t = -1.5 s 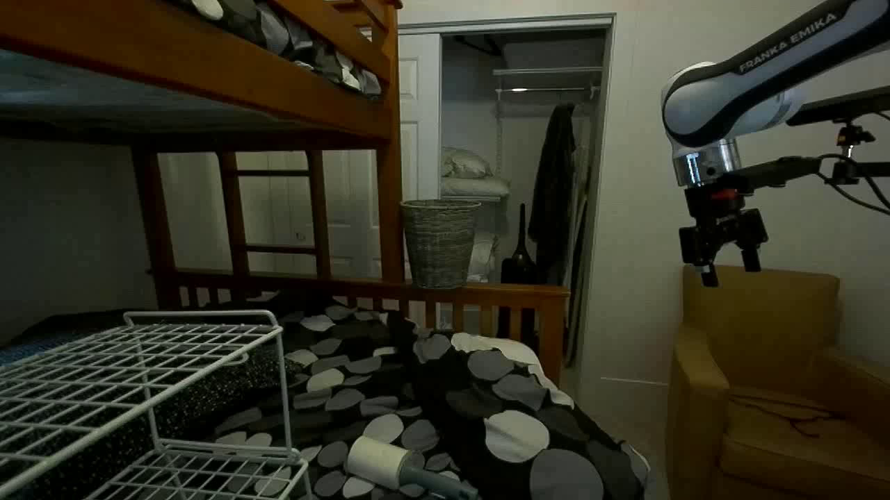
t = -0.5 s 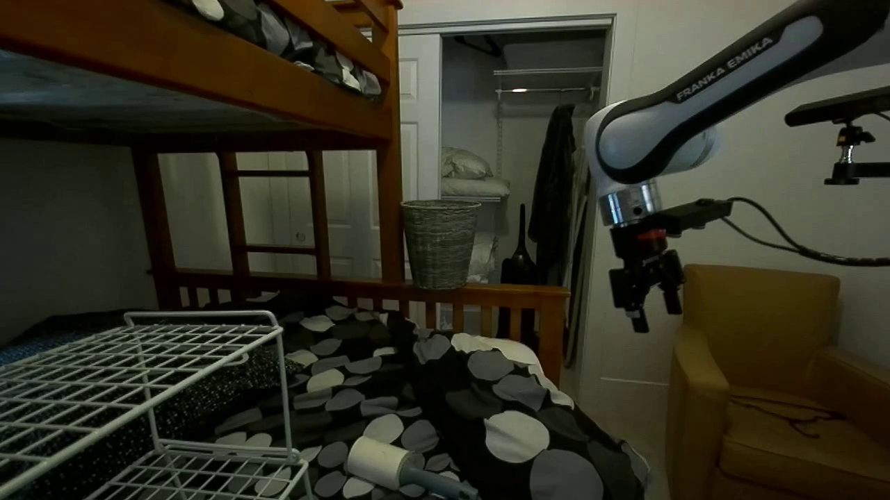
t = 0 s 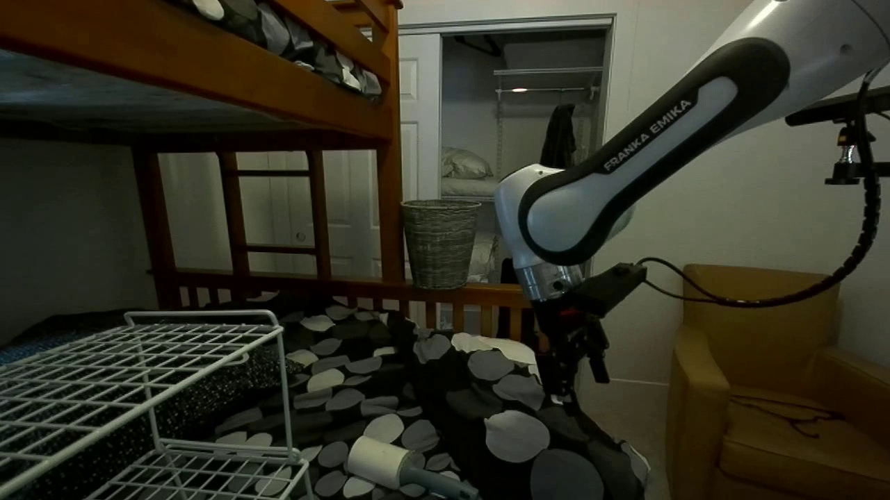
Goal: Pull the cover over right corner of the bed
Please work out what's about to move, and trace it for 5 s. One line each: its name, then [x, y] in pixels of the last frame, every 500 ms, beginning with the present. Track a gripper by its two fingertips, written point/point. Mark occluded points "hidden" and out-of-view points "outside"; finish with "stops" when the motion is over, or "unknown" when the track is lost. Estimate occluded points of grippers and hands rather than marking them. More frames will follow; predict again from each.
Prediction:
gripper: [602, 381]/[577, 411] [596, 384]/[570, 416] [576, 396]/[545, 430] [561, 435]/[530, 475] [552, 442]/[522, 483] [551, 465]/outside [550, 477]/outside [549, 494]/outside [545, 493]/outside [555, 430]/[554, 431] [591, 374]/[590, 375]

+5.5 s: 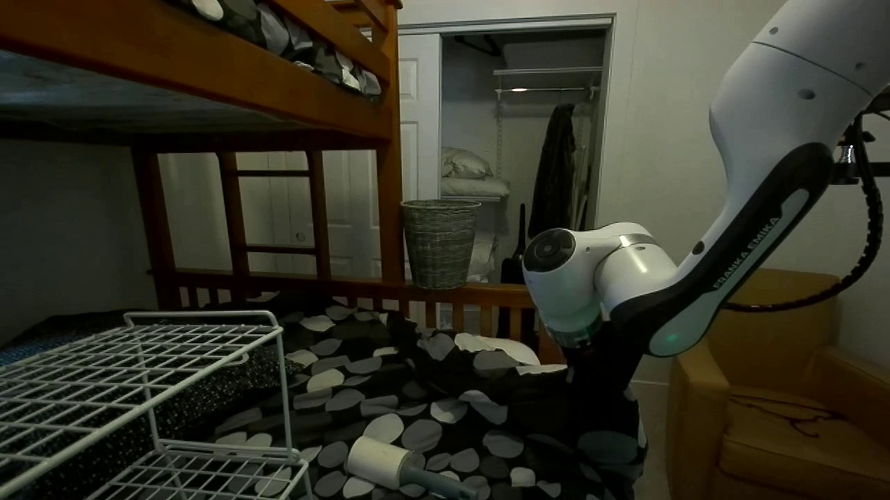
black bed cover with grey spots: [423, 411] [432, 409] [434, 408] [435, 408] [431, 406] [430, 404] [430, 402] [432, 402] [435, 399] [437, 397] [425, 403]
gripper: [592, 375]/[591, 376] [628, 371]/[627, 372] [638, 366]/[637, 367] [636, 359]/[635, 359] [628, 357]/[627, 358] [613, 347]/[612, 347] [617, 336]/[616, 336] [619, 334]/[618, 335] [629, 329]/[628, 329] stops

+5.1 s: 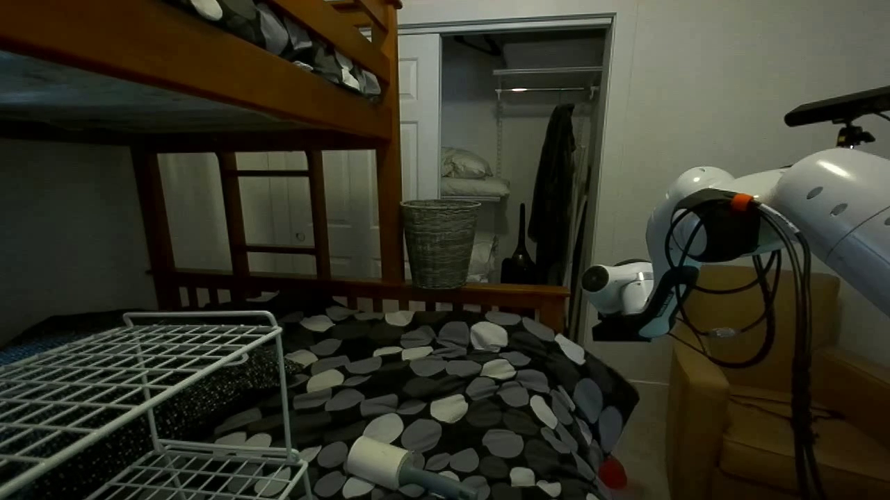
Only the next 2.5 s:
gripper: [635, 324]/[625, 324] [644, 320]/[617, 321] [640, 311]/[609, 317] [636, 306]/[604, 314] [627, 295]/[592, 299] [622, 285]/[586, 286]

